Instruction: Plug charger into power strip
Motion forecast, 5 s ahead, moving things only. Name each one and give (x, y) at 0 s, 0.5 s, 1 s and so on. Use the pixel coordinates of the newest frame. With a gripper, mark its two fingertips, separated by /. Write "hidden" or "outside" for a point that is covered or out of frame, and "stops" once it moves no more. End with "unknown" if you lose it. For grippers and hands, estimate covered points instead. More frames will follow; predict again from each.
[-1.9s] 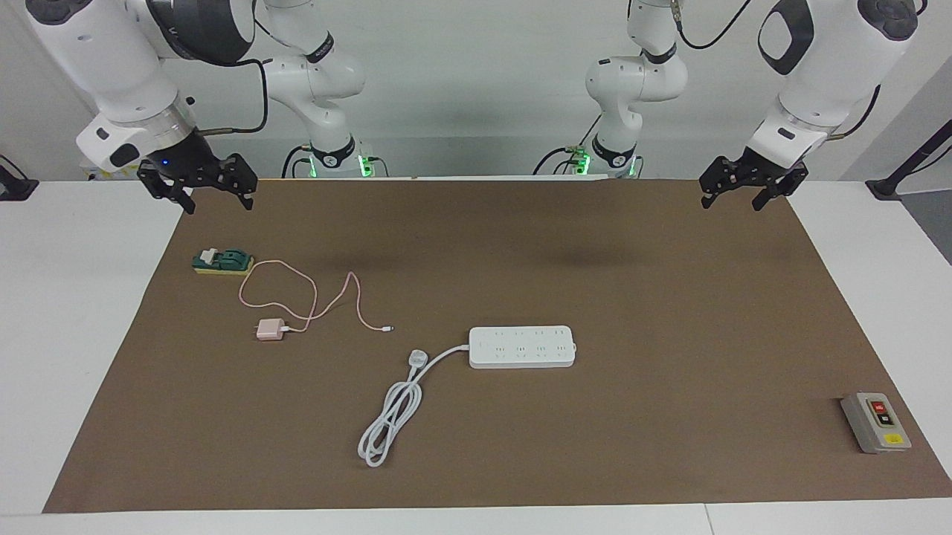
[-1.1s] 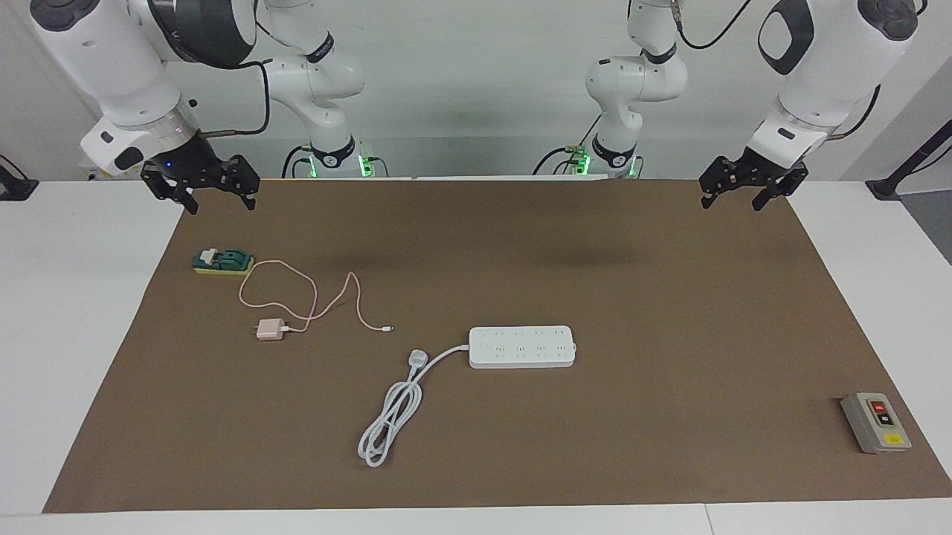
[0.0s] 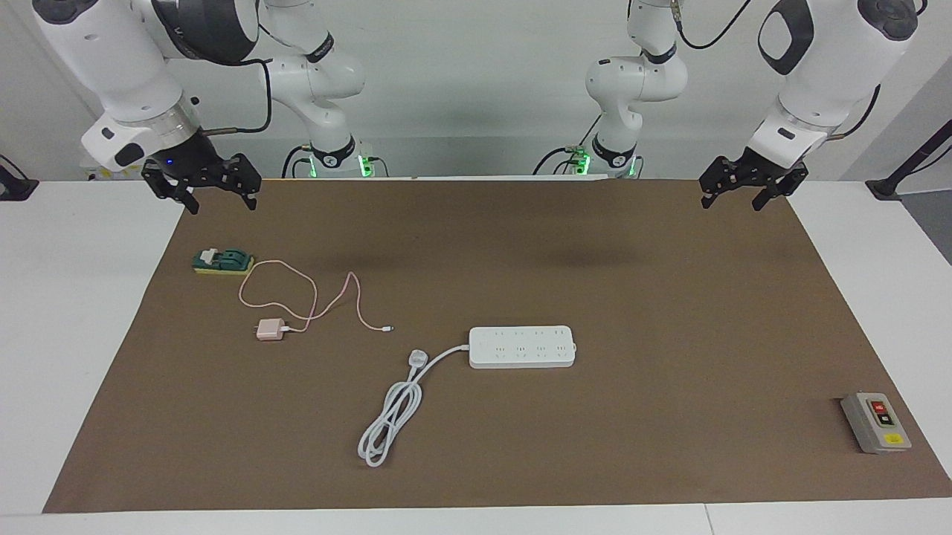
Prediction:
robot's left gripper: (708, 204)/(755, 205) (708, 204)/(755, 205) (708, 204)/(755, 205) (708, 204)/(755, 205) (708, 204)/(755, 205) (708, 204)/(755, 205) (707, 204)/(754, 205) (701, 212)/(747, 212) (684, 224)/(729, 224) (667, 238)/(711, 237) (663, 238)/(708, 238)
robot's right gripper: (198, 210)/(251, 206) (217, 211)/(264, 217) (225, 217)/(260, 237) (232, 235)/(252, 264) (243, 251)/(248, 286) (259, 269)/(246, 312) (254, 289)/(242, 331) (264, 299)/(259, 338) (268, 302)/(262, 339) stops

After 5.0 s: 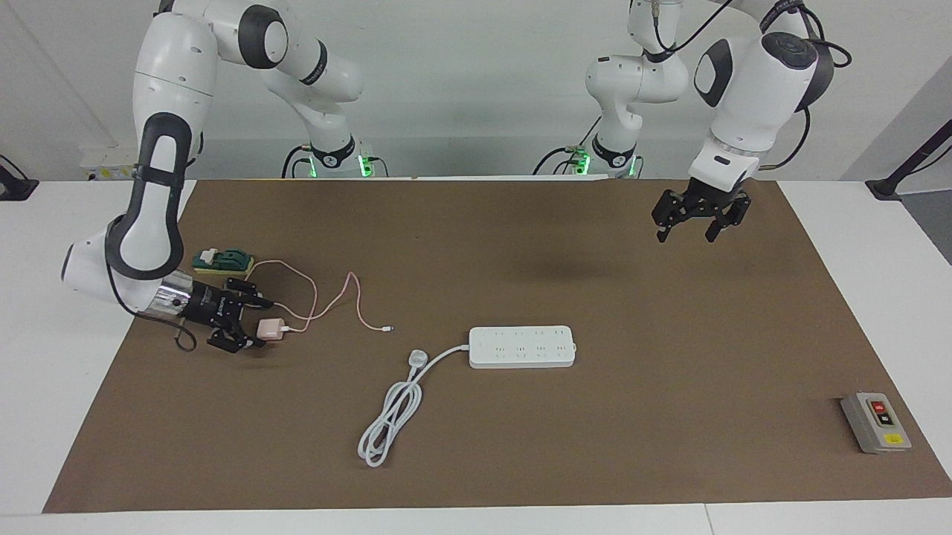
pink charger with cable: (269, 330) (271, 326) (272, 324) (277, 322) (308, 308) (342, 282) (391, 262) (449, 254) (466, 253) stops
robot's left gripper: (664, 238)/(708, 238) (661, 233)/(706, 233) (648, 213)/(681, 223) (605, 189)/(627, 210) (577, 203)/(583, 231) (532, 233)/(530, 262) (523, 242)/(522, 273) (511, 243)/(510, 274) (497, 239)/(496, 267) (500, 229)/(499, 258) (481, 228)/(485, 256)
robot's right gripper: (272, 307)/(265, 343) (273, 310)/(267, 343) (276, 319)/(273, 337) (277, 317)/(273, 336) (315, 300)/(311, 321) (354, 270)/(352, 291) (410, 252)/(410, 273) (452, 247)/(452, 267) (471, 245)/(471, 265) stops

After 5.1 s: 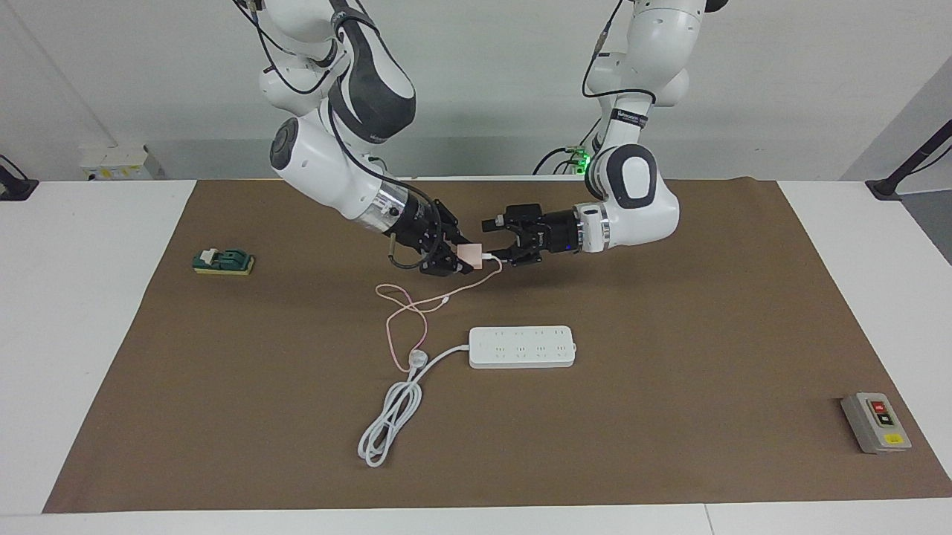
robot's left gripper: (477, 227)/(481, 255) (480, 230)/(484, 261) (480, 243)/(484, 272) (477, 249)/(481, 277) (474, 245)/(478, 273) (480, 248)/(482, 277) (476, 247)/(479, 275) (475, 245)/(477, 274) (469, 254)/(471, 267) stops

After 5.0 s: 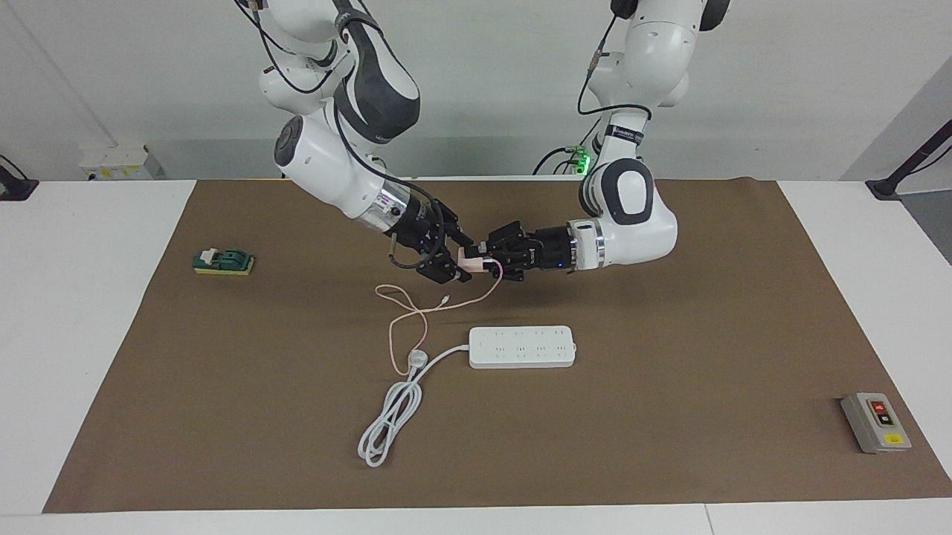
pink charger with cable: (470, 260) (485, 266) (531, 262) (613, 239) (706, 205) (785, 184) (829, 181) (805, 201) (730, 232) (661, 238) (604, 273)
robot's left gripper: (469, 256)/(471, 266) (481, 264)/(484, 275) (523, 259)/(527, 269) (612, 238)/(620, 242) (692, 199)/(702, 201) (793, 175)/(806, 175) (820, 182)/(835, 182) (804, 201)/(817, 197) (728, 235)/(734, 226) (637, 248)/(639, 237) (603, 288)/(602, 275)
robot's right gripper: (468, 244)/(467, 278) (445, 251)/(441, 291) (383, 250)/(390, 284) (333, 231)/(343, 261) (286, 225)/(316, 246) (260, 218)/(301, 232) (255, 217)/(300, 227) (232, 212)/(278, 222) (226, 214)/(275, 218) (215, 217)/(266, 216) (215, 217)/(266, 216)

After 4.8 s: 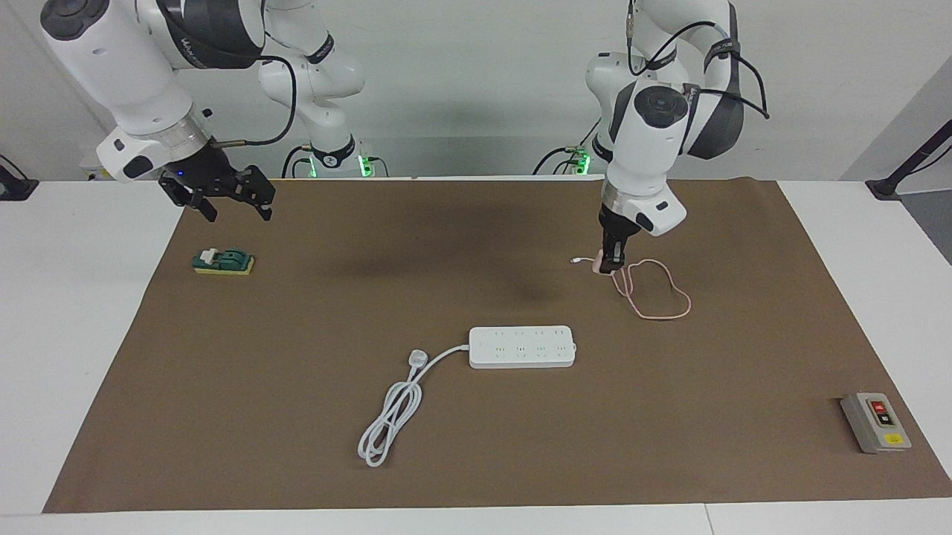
pink charger with cable: (605, 263) (601, 285) (586, 318) (573, 321) (567, 321) stops
robot's left gripper: (607, 270)/(607, 258) (598, 304)/(597, 291) (585, 331)/(583, 318) (576, 329)/(574, 316) (568, 328)/(566, 315) stops

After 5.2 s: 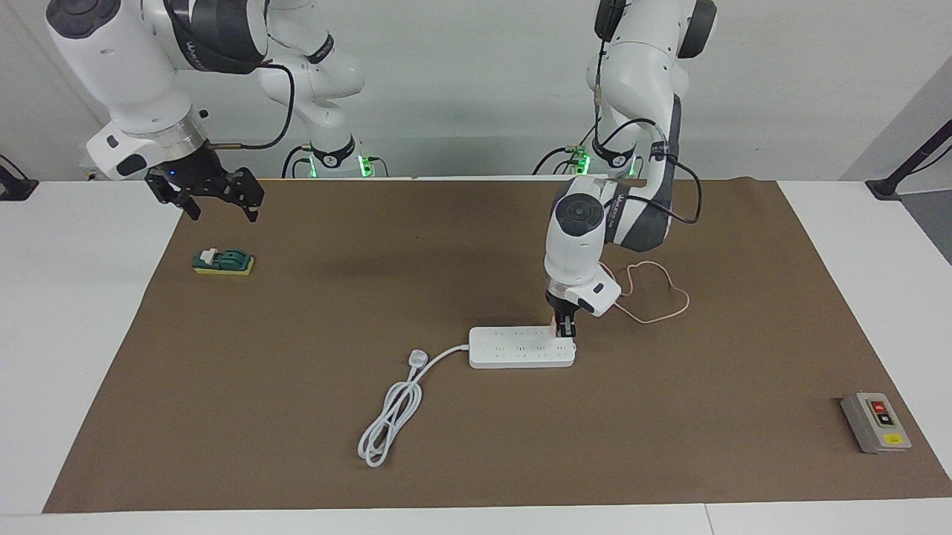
robot's left gripper: (562, 335)/(560, 322) (561, 335)/(559, 323) (559, 335)/(558, 320) (568, 330)/(565, 294) (595, 304)/(595, 268) (657, 280)/(665, 245) (715, 254)/(737, 226) (753, 243)/(789, 223) (747, 236)/(787, 222) stops

